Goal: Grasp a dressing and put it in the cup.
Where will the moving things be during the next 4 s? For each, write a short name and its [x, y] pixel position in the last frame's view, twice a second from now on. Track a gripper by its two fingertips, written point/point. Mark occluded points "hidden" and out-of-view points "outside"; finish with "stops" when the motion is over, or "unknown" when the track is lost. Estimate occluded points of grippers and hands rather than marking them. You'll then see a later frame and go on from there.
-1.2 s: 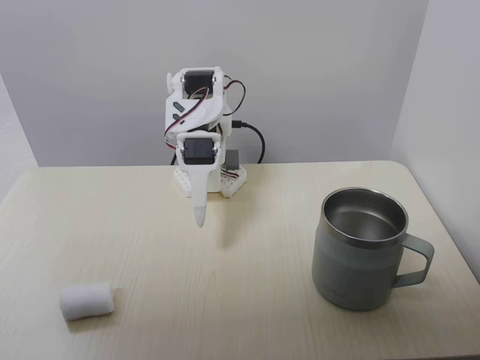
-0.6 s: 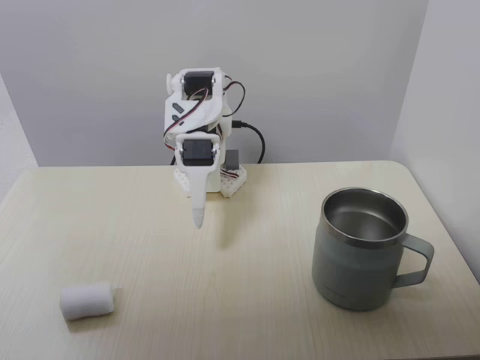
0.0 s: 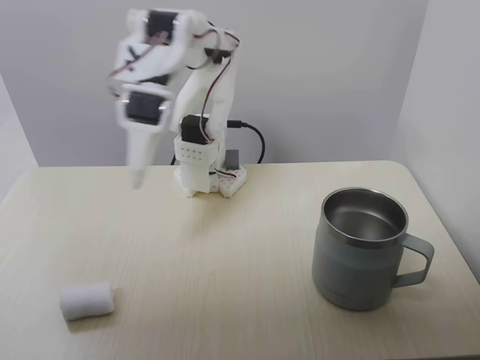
white gauze roll: [87, 301] [87, 301] [88, 298] [89, 295] [124, 222] [237, 143] [336, 176] [360, 190] hidden
white robot gripper: [139, 183]/[137, 189] [65, 247]/[45, 276] [73, 268]/[60, 293] [81, 289]/[74, 310] [117, 221]/[109, 236] [227, 146]/[231, 155] [324, 180]/[343, 185] [344, 192]/[368, 196] [347, 200]/[386, 205]

